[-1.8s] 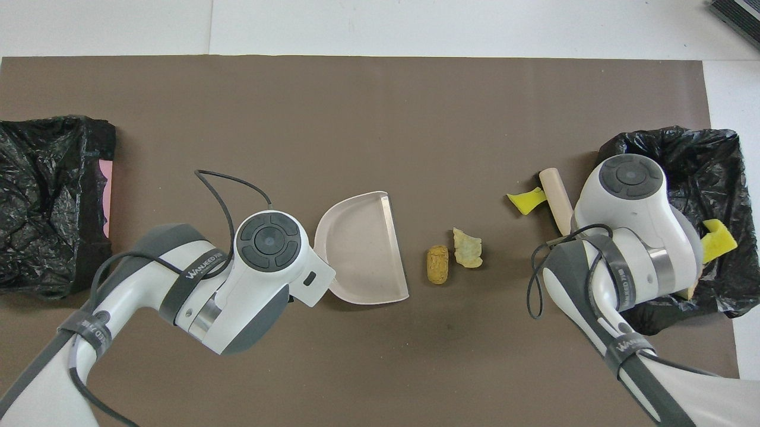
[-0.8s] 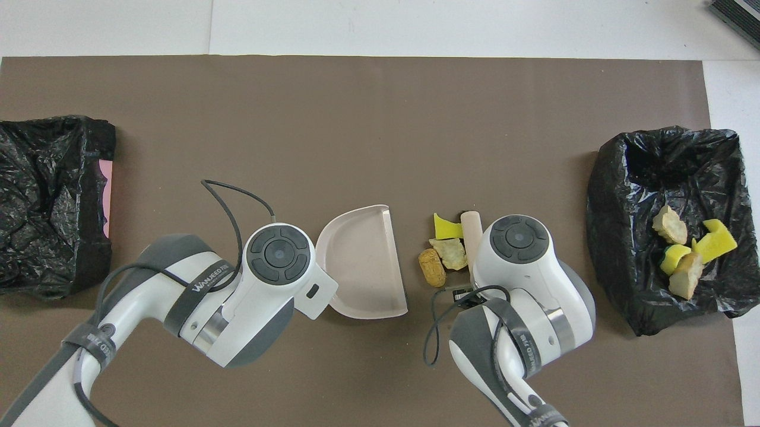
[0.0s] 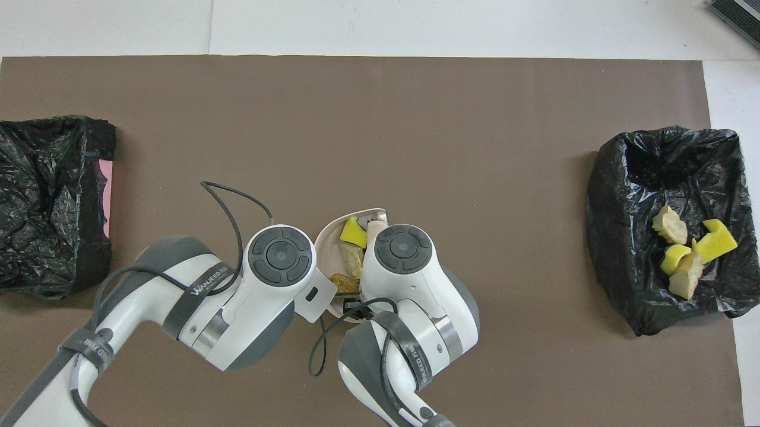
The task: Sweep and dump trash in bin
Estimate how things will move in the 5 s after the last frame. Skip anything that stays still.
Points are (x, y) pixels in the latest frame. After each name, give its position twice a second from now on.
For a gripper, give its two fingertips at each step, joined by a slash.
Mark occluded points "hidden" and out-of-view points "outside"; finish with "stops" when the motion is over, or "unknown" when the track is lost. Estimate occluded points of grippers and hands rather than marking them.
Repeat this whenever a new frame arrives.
beige dustpan: (350, 267) (343, 267) (289, 257) (209, 241) (90, 226) (6, 231) (3, 239) (2, 243) (1, 243) (4, 259) (52, 219)
beige hand brush: (382, 294) (409, 284) hidden hidden (354, 337) (349, 337) hidden hidden (351, 339) stops
yellow sponge piece: (354, 232) (360, 234) (314, 222) (236, 203) (111, 185) (20, 188) hidden hidden (5, 204) (5, 217) hidden
pale ridged bread piece: (353, 259) (358, 257) (309, 248) (230, 233) (109, 219) (17, 225) hidden hidden (38, 214) (51, 212) hidden
brown nugget: (344, 285) (343, 287) (289, 277) (210, 264) (93, 255) (6, 264) hidden hidden (45, 248) (55, 242) (55, 242)
robot's left gripper: (278, 288)/(276, 272) (274, 285)/(272, 269) (238, 269)/(238, 253) (127, 262)/(127, 245) outside outside outside outside outside outside outside
robot's right gripper: (384, 316)/(372, 317) (408, 307)/(396, 307) (450, 324)/(436, 324) (413, 349)/(399, 350) (362, 361)/(350, 363) (359, 361)/(346, 362) (374, 360)/(333, 363) (402, 338)/(350, 338) (466, 276)/(411, 283) (543, 214)/(486, 222) (633, 183)/(571, 198)

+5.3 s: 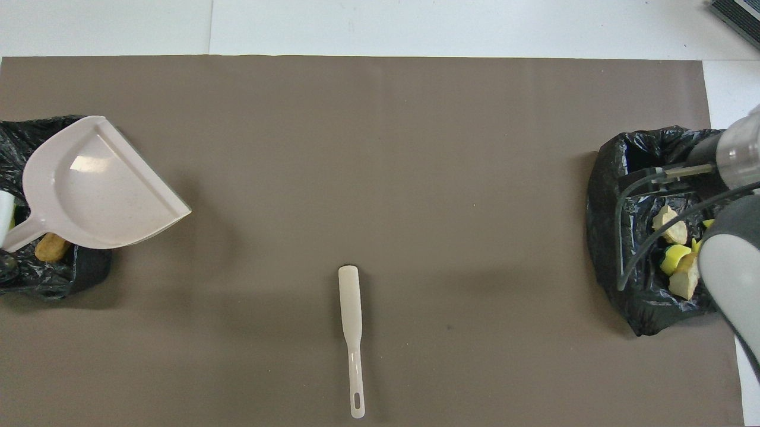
beige dustpan: (85, 192) (174, 177) (263, 157) (303, 145) (341, 138) (351, 143) stops
robot's left gripper: (8, 257)/outside (166, 239)/(150, 231) (287, 213)/(271, 209) (326, 195)/(311, 193) (345, 194)/(331, 193) (351, 196)/(335, 195) (353, 190)/(312, 187) (282, 185)/(230, 179) (166, 204)/(105, 195) (61, 216)/outside (49, 214)/outside
robot's right gripper: (693, 181)/(628, 188) (725, 196)/(663, 194) (726, 194)/(662, 193) (724, 193)/(660, 193) (724, 193)/(660, 192) stops

